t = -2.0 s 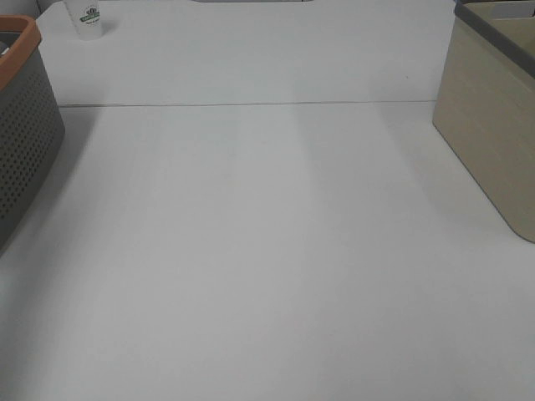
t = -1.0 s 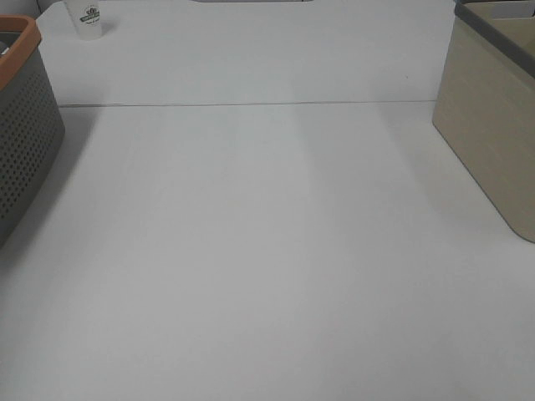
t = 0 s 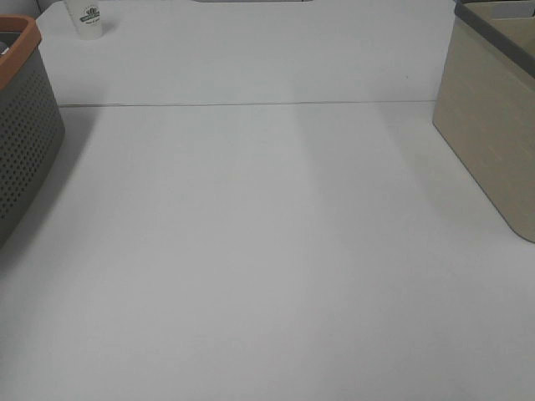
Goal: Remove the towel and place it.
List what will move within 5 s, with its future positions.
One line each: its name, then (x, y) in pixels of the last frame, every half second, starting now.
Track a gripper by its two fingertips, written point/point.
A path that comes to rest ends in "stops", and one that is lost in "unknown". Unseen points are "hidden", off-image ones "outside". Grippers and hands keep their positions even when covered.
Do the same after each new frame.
dark grey towel: hidden hidden hidden (46, 17) (153, 37) (212, 68) (218, 104) (243, 105) (232, 99) stops
right gripper: outside outside outside outside outside outside (379, 169)/(411, 134) (316, 178)/(344, 149) (252, 194)/(280, 162) (229, 180)/(256, 156) (212, 183)/(239, 159)

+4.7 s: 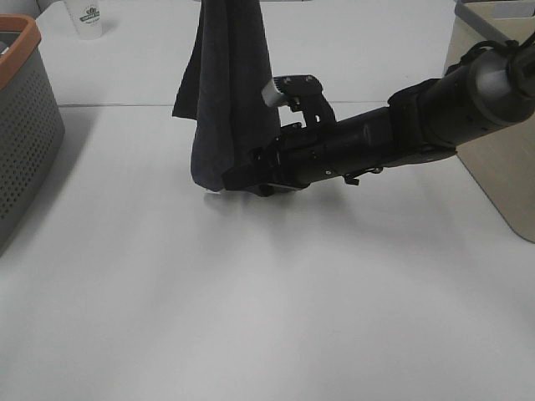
dark grey towel: (232, 99) (234, 100) (234, 100) (221, 97) (219, 89) (260, 70) (257, 53) (261, 71) (266, 140) (257, 174) (257, 199)
left gripper: outside outside outside outside outside outside outside outside (166, 138)/(163, 128) (145, 210)/(144, 197) (140, 237)/(140, 224)
right gripper: (223, 180)/(250, 156) (203, 185)/(230, 162) (207, 183)/(219, 171) (272, 157)/(277, 150) (348, 126)/(352, 118) outside outside outside (381, 151)/(380, 144) (375, 223)/(374, 216) (386, 251)/(385, 244)

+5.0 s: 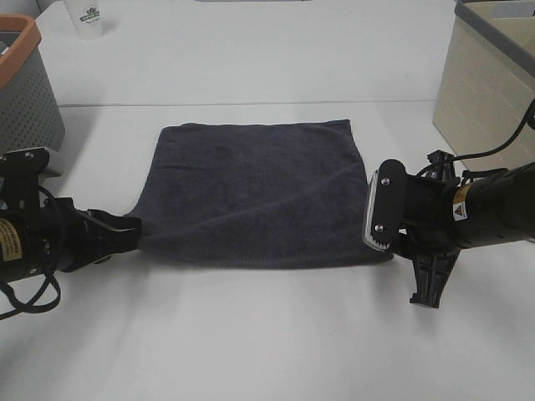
left gripper: (140, 237)/(140, 224) (142, 167)/(128, 148) (143, 96)/(115, 73) outside outside outside outside outside outside outside outside
right gripper: (386, 251)/(385, 244) (390, 192)/(384, 162) (394, 132)/(384, 80) outside outside outside outside outside outside outside outside

